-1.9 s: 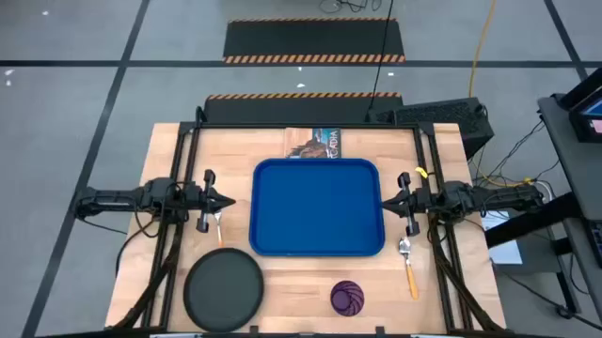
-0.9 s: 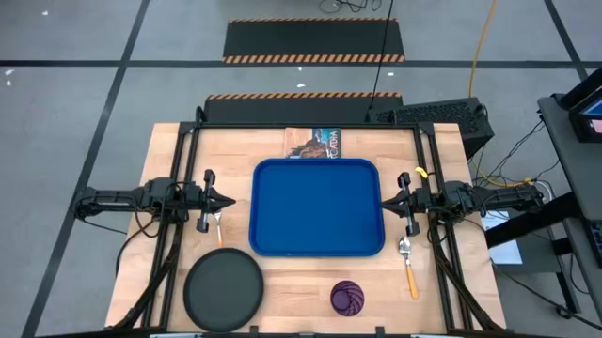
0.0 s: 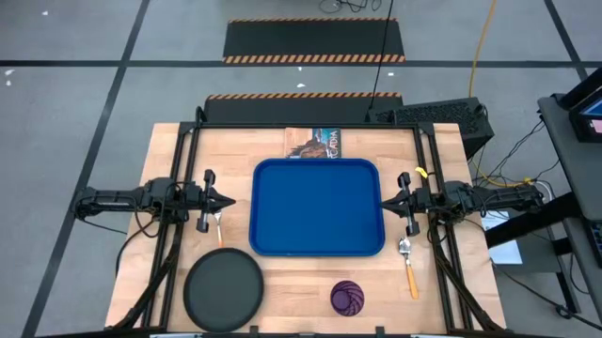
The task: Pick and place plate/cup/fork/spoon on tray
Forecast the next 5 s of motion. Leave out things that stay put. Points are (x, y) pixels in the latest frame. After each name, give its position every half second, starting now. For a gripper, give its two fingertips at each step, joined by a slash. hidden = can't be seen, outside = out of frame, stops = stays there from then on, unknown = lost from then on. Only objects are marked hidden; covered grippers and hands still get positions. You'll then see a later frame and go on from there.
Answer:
robot's left gripper: (236, 202)/(235, 203) (235, 202)/(235, 203) (235, 202)/(235, 203) (235, 202)/(235, 203) (235, 202)/(235, 203) (235, 202)/(235, 203) (236, 202)/(235, 203) (236, 202)/(235, 203) (222, 191)/(222, 192) (210, 183)/(209, 184) (220, 177)/(220, 178)

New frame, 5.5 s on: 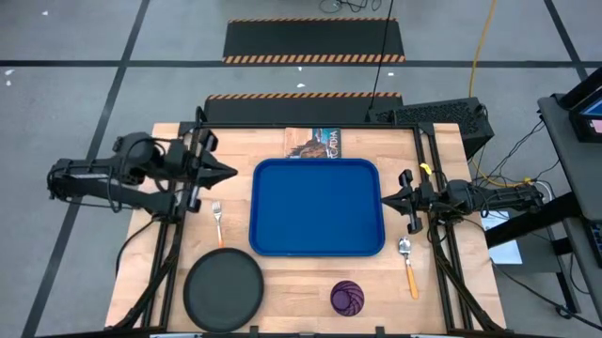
purple cup: (347, 298) (347, 298) (347, 298) (347, 298) (347, 298) (347, 298) (347, 298) (347, 298) (346, 297) (343, 295) (338, 288)
robot's left gripper: (239, 172)/(239, 173) (269, 193)/(268, 194) (296, 228)/(295, 229) (317, 262)/(317, 263) (335, 299)/(332, 304) (336, 307)/(330, 316) (339, 308)/(327, 320) (338, 306)/(328, 314) (334, 303)/(329, 307) stops

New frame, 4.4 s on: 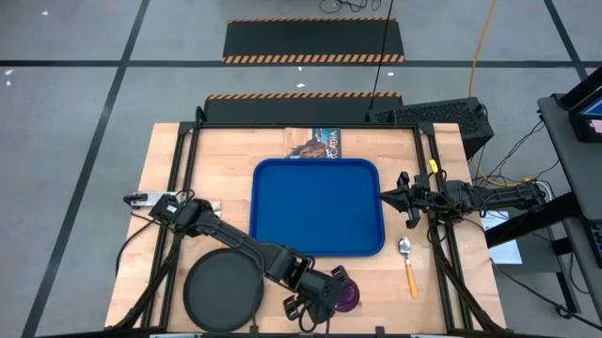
purple cup: (343, 295) (341, 295) (323, 259) (304, 223) (287, 195) (279, 167) (284, 157) (286, 155) (279, 155) (272, 163) (267, 172)
robot's left gripper: (331, 304)/(331, 304) (330, 305)/(330, 306) (324, 280)/(323, 280) (302, 239)/(302, 240) (286, 208)/(286, 209) (284, 178)/(284, 179) (290, 169)/(290, 169) (292, 171)/(292, 172) (288, 163)/(288, 164) (278, 169)/(279, 170) (274, 175)/(274, 176)
robot's right gripper: (379, 195)/(379, 195) (379, 195)/(379, 195) (378, 195)/(378, 195) (378, 195)/(378, 195) (378, 195)/(378, 195) (378, 195)/(378, 195) (378, 196)/(378, 196) (378, 199)/(378, 199) (377, 202)/(377, 202) (377, 207)/(377, 207) (377, 200)/(377, 200)

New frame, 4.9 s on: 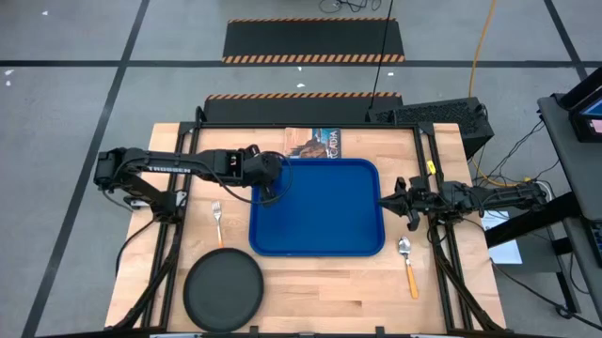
dark round plate: (223, 290) (223, 290) (223, 290) (223, 290) (223, 290) (223, 290) (223, 290) (224, 291) (230, 297) (232, 304) (236, 305)
robot's left gripper: (275, 174)/(275, 175) (275, 173)/(276, 176) (276, 165)/(279, 173) (271, 208)/(273, 219) (252, 276)/(251, 288) (242, 327)/outside (239, 323)/outside (237, 325)/outside (234, 335)/(234, 336) outside outside
robot's right gripper: (377, 201)/(377, 201) (377, 199)/(377, 199) (378, 197)/(378, 197) (382, 185)/(382, 185) (388, 175)/(388, 175) (386, 174)/(386, 174) (383, 175)/(383, 175) (383, 175)/(383, 175) (383, 175)/(383, 175) (373, 188)/(373, 186) (331, 258)/(328, 249)

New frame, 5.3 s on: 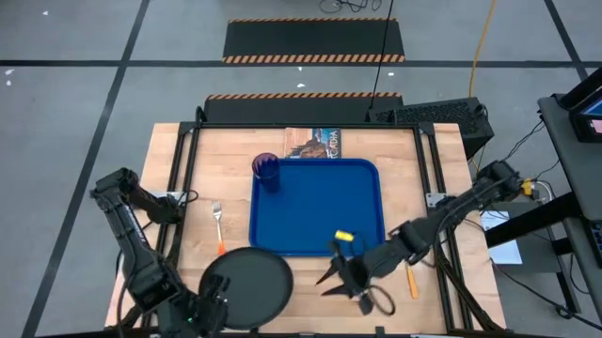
dark round plate: (245, 288) (262, 280) (270, 276) (269, 271) (272, 268) (292, 249) (300, 235) (304, 227) (309, 219) (313, 211) (312, 210)
robot's left gripper: (226, 328)/(226, 328) (239, 316)/(238, 316) (244, 310)/(244, 310) (243, 306)/(243, 306) (245, 302)/(245, 303) (262, 278)/(258, 287) (265, 267)/(262, 282) (266, 261)/(264, 271) (271, 249)/(270, 260) (274, 244)/(274, 254) (276, 245)/(276, 256)
robot's right gripper: (321, 292)/(316, 283) (309, 293)/(305, 284) (305, 291)/(301, 283) (309, 296)/(304, 283) (309, 290)/(306, 282) (309, 282)/(309, 281) (312, 270)/(312, 270) (315, 254)/(315, 254) (316, 247)/(316, 247) (312, 243)/(312, 243) (310, 241)/(310, 241)

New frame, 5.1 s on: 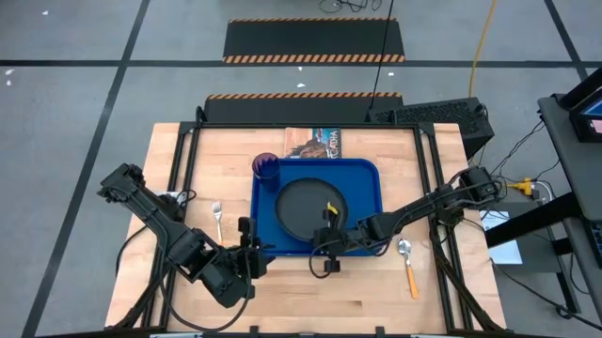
robot's left gripper: (276, 246)/(276, 256) (277, 245)/(276, 256) (278, 244)/(277, 254) (270, 246)/(270, 256) (234, 234)/(238, 243) (207, 223)/(215, 226) (212, 227)/(220, 228) (215, 222)/(223, 223) (220, 222)/(221, 223) (223, 226)/(223, 226) (238, 227)/(239, 228)
robot's right gripper: (309, 241)/(309, 241) (305, 243)/(305, 243) (305, 244)/(305, 241) (309, 251)/(309, 243) (330, 245)/(330, 236) (329, 233)/(330, 224) stops

